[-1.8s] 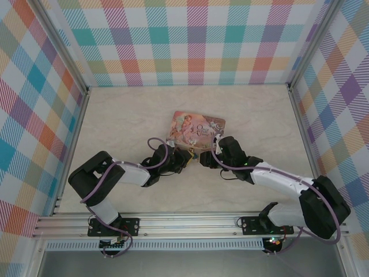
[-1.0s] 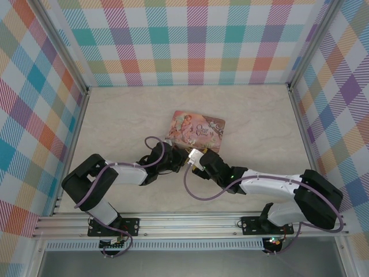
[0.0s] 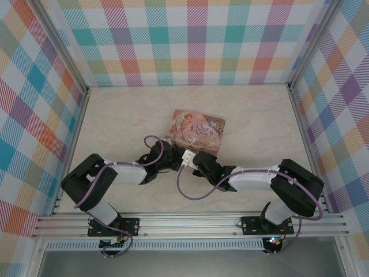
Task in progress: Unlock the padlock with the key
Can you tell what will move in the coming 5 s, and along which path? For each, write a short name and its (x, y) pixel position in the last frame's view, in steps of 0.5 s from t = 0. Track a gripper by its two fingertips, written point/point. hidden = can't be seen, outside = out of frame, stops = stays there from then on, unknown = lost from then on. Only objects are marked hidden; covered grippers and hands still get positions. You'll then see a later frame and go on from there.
pink illustrated tin box: (195, 133) (195, 132) (194, 132) (195, 132) (195, 133) (195, 132) (191, 130) (182, 125) (178, 123) stops
small blue padlock: hidden hidden hidden (190, 154) (190, 154) hidden hidden (182, 146) (179, 144) stops
small silver key: hidden hidden hidden (192, 160) (193, 160) hidden hidden (183, 151) (180, 149) stops
robot's left gripper: (190, 153)/(190, 153) (189, 153)/(189, 153) (189, 153)/(189, 153) (188, 155)/(188, 155) (188, 156)/(188, 156) (186, 159)/(192, 155) (177, 150)/(188, 144) (155, 143)/(166, 135) (136, 141)/(148, 130) (144, 133)/(155, 122) (148, 132)/(158, 122)
robot's right gripper: (195, 159)/(198, 154) (195, 157)/(196, 157) (193, 160)/(195, 158) (199, 155)/(208, 149) (212, 144)/(225, 147) (207, 142)/(219, 146) (205, 135)/(217, 140) (194, 120)/(204, 124) (200, 120)/(212, 122) (184, 151)/(194, 149) (180, 146)/(187, 144)

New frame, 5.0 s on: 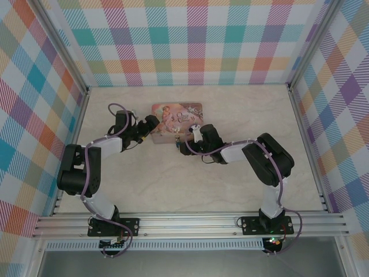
pink illustrated tin box: (178, 123) (177, 123) (177, 122) (177, 122) (179, 122) (183, 121) (184, 121) (186, 121) (190, 119) (192, 118) (193, 117)
small blue padlock: (178, 144) (178, 143) (178, 143) (178, 143) (180, 143) (186, 142) (187, 142) (191, 141) (195, 138) (198, 135) (199, 133)
small silver key: (180, 149) hidden hidden (179, 148) (180, 149) (185, 148) (186, 148) (188, 146) (191, 143) (194, 140) (196, 138)
robot's left gripper: (148, 132)/(158, 122) (150, 134)/(160, 124) (152, 134)/(162, 124) (152, 134)/(162, 124) (153, 138)/(163, 128) (155, 135)/(166, 126) (167, 122)/(179, 116) (171, 124)/(183, 119) (174, 125)/(185, 120) (177, 124)/(187, 120) (177, 123)/(188, 119)
robot's right gripper: (180, 146)/(188, 144) (179, 146)/(186, 144) (178, 145)/(183, 143) (179, 144)/(181, 144) (183, 144)/(183, 144) (188, 143)/(188, 143) (189, 143)/(189, 143) (192, 141)/(193, 141) (196, 139)/(196, 139) (199, 136)/(199, 136) (200, 134)/(201, 134)

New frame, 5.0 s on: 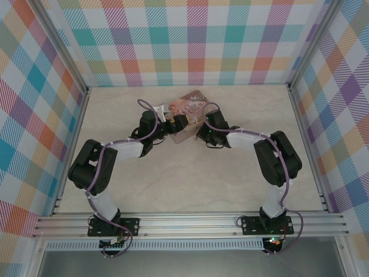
small silver key: (196, 138) (196, 139) hidden hidden hidden (204, 138) stops
robot's left gripper: (177, 123)/(188, 119) (178, 123)/(188, 119) (178, 123)/(188, 119) (177, 126)/(187, 121) (177, 126)/(187, 122) (177, 126)/(187, 122) (177, 126)/(187, 122) (175, 128)/(187, 123) (180, 119)/(191, 115) (184, 117)/(196, 113) (184, 118)/(196, 117)
robot's right gripper: (200, 134)/(201, 134) (201, 134)/(201, 134) (203, 132)/(203, 132) (205, 134)/(210, 137) (205, 133)/(212, 136) (205, 134)/(211, 136) (204, 134)/(207, 135) stops

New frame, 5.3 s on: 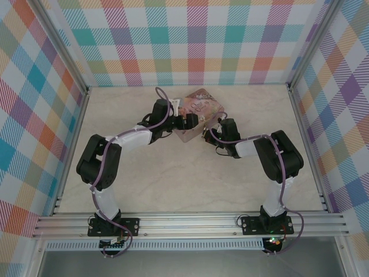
small blue padlock: (205, 132) (205, 132) (206, 131) (207, 131) (210, 128) (213, 126) (215, 128) (210, 148) (205, 168) stops
small silver key: (203, 137) (203, 137) (203, 137) (203, 135) (207, 134) (210, 132) (212, 135) (208, 155) (204, 175) stops
robot's left gripper: (185, 120)/(198, 119) (188, 117)/(202, 118) (190, 119)/(203, 122) (190, 118)/(204, 122) (190, 118)/(204, 122) (190, 118)/(204, 122) (185, 115)/(200, 117) (158, 133)/(173, 131) (149, 141)/(165, 138) (147, 141)/(164, 138) (120, 134)/(140, 128)
robot's right gripper: (205, 135)/(206, 135) (205, 135)/(205, 135) (206, 134)/(206, 134) (206, 132)/(206, 132) (209, 125)/(209, 125) (214, 123)/(214, 123) (214, 131)/(214, 131) (205, 158)/(205, 158) (206, 171)/(207, 171) (209, 166)/(214, 168) (228, 140)/(246, 141)

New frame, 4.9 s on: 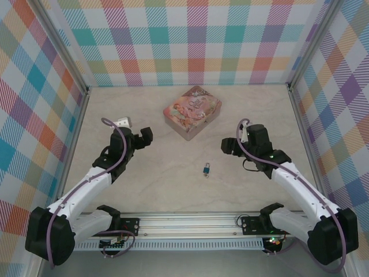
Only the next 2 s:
robot's left gripper: (126, 134)/(146, 129) (110, 142)/(131, 139) (119, 140)/(139, 139) (120, 138)/(139, 138) (118, 137)/(138, 136)
robot's right gripper: (224, 143)/(238, 144) (247, 144)/(268, 147) (241, 137)/(260, 136) (244, 132)/(263, 131) (244, 132)/(263, 132)

